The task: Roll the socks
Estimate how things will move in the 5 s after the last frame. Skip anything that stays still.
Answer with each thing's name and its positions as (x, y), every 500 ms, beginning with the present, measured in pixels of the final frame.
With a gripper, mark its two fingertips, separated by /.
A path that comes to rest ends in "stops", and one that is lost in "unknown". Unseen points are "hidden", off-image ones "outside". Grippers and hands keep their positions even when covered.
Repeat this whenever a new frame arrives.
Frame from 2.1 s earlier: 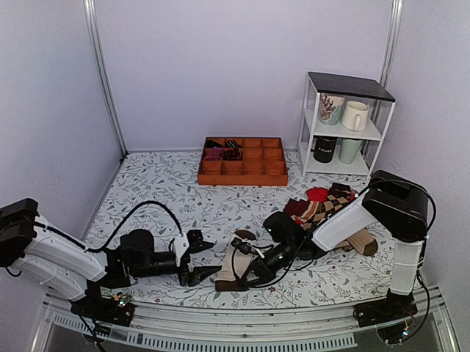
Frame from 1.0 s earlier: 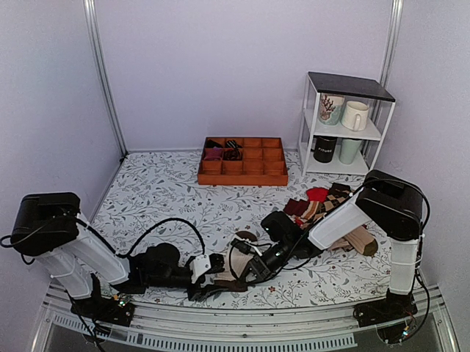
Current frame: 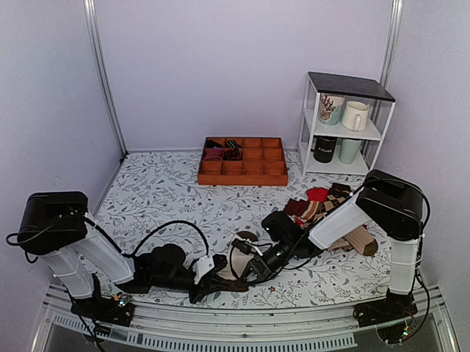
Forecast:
beige socks with brown ends: (236, 263) (236, 260) (237, 260) (237, 260) (235, 262) (234, 264) (234, 265) (236, 266) (240, 267) (248, 268) (253, 270)
robot's left gripper: (227, 284)/(227, 285) (227, 284)/(228, 285) (228, 284)/(229, 285) (228, 284)/(228, 285) (219, 277)/(225, 286) (213, 271)/(219, 288) (221, 276)/(225, 295) (223, 278)/(227, 293) (230, 285)/(231, 289) (238, 287)/(239, 289) (241, 290)/(242, 292)
robot's right gripper: (239, 286)/(240, 286) (244, 278)/(245, 264) (246, 297)/(242, 274) (241, 290)/(238, 275) (233, 288)/(232, 283) (235, 288)/(235, 285) (235, 289)/(235, 287) (236, 290)/(236, 288) (239, 292)/(239, 287) (254, 294)/(255, 276) (249, 297)/(249, 276)

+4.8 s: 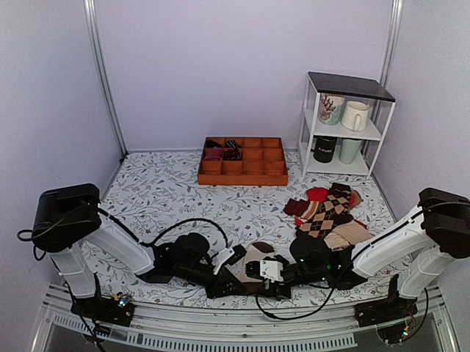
robot's left gripper: (241, 290)/(242, 292) (241, 291)/(242, 293) (241, 288)/(243, 293) (227, 272)/(231, 290) (234, 280)/(235, 300) (241, 285)/(241, 299) (242, 291)/(242, 293) (231, 287)/(232, 288) (237, 287)/(238, 289) stops
robot's right gripper: (249, 294)/(249, 273) (251, 300)/(251, 282) (252, 296)/(253, 288) (249, 298)/(251, 292) (250, 300)/(251, 295) (250, 300)/(251, 295) (250, 300)/(252, 291) (261, 270)/(271, 261) (248, 260)/(254, 255) (260, 263)/(268, 253) (269, 291)/(269, 271)

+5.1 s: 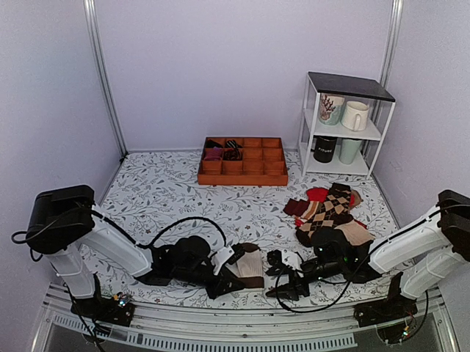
beige socks with brown ends: (250, 267) (250, 267) (249, 267) (247, 271) (248, 275) (248, 275) (250, 276) (256, 275) (256, 276) stops
robot's left gripper: (240, 286)/(241, 287) (241, 286)/(242, 287) (241, 286)/(242, 287) (224, 275)/(230, 288) (231, 272)/(233, 300) (236, 282)/(237, 300) (244, 290)/(244, 292) (242, 290)/(242, 291) (242, 290)/(243, 291) (243, 290)/(243, 291) (229, 276)/(235, 296)
robot's right gripper: (267, 295)/(266, 274) (256, 295)/(255, 275) (252, 287)/(252, 281) (250, 292)/(250, 289) (252, 292)/(252, 290) (253, 292)/(253, 290) (255, 293)/(256, 291) (264, 283)/(268, 271) (259, 302)/(261, 277) (257, 297)/(258, 286) (252, 295)/(253, 290)

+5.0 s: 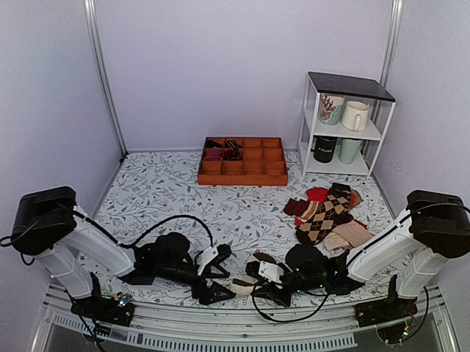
robot's left gripper: (229, 276)/(235, 296) (221, 247)/(228, 280) (236, 271)/(235, 295) (235, 276)/(234, 298) (239, 286)/(238, 298) (240, 291)/(240, 293) (241, 290)/(241, 292) (245, 287)/(245, 289) (239, 288)/(239, 291) stops
robot's right gripper: (252, 295)/(253, 290) (251, 298)/(252, 293) (252, 298)/(253, 294) (251, 299)/(252, 294) (252, 299)/(252, 295) (250, 298)/(252, 288) (259, 270)/(268, 257) (252, 265)/(254, 263) (251, 258)/(253, 257) (254, 263)/(259, 256) (264, 275)/(269, 254)

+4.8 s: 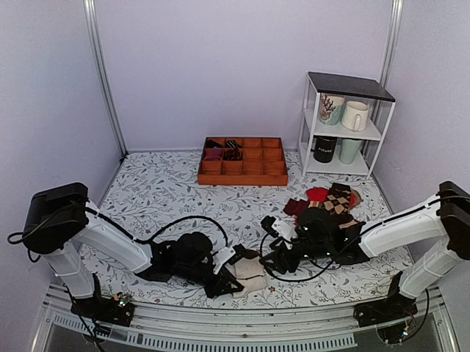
beige socks with brown ends: (249, 274) (249, 274) (248, 274) (247, 274) (247, 274) (248, 274) (248, 274) (249, 273) (253, 273) (259, 273) (260, 273)
robot's left gripper: (238, 287)/(239, 288) (239, 287)/(240, 289) (239, 287)/(240, 288) (240, 287)/(241, 288) (227, 265)/(239, 287) (229, 263)/(232, 297) (239, 275)/(239, 299) (238, 275)/(239, 291) (245, 283)/(245, 285) (248, 282)/(249, 284) (248, 281)/(248, 283)
robot's right gripper: (260, 261)/(269, 247) (262, 281)/(264, 259) (257, 291)/(255, 271) (254, 285)/(253, 279) (252, 286)/(252, 283) (253, 285)/(253, 282) (254, 284)/(254, 282) (254, 284)/(255, 282) (257, 284)/(257, 281) (264, 266)/(269, 254) (269, 294)/(271, 273)

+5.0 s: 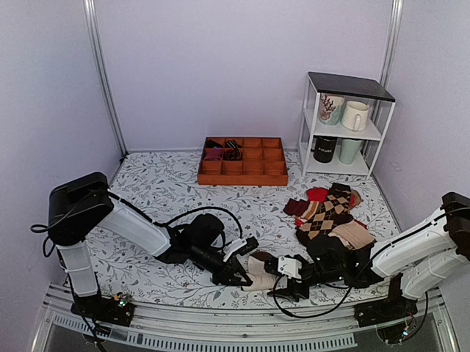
beige socks with brown ends: (260, 273) (259, 273) (256, 273) (251, 277) (249, 279) (249, 279) (249, 279) (250, 280) (260, 282) (266, 283) (265, 283)
robot's left gripper: (248, 281)/(248, 283) (248, 281)/(248, 283) (247, 281)/(247, 282) (233, 250)/(241, 278) (234, 255)/(237, 282) (236, 278)/(236, 300) (243, 279)/(244, 301) (246, 286)/(247, 295) (255, 289)/(256, 291) stops
robot's right gripper: (268, 294)/(270, 272) (264, 293)/(265, 275) (259, 286)/(259, 281) (255, 291)/(255, 287) (254, 293)/(255, 290) (254, 292)/(254, 289) (254, 292)/(255, 289) (256, 294)/(256, 291) (262, 293)/(264, 286) (272, 289)/(276, 271) (265, 298)/(267, 280)

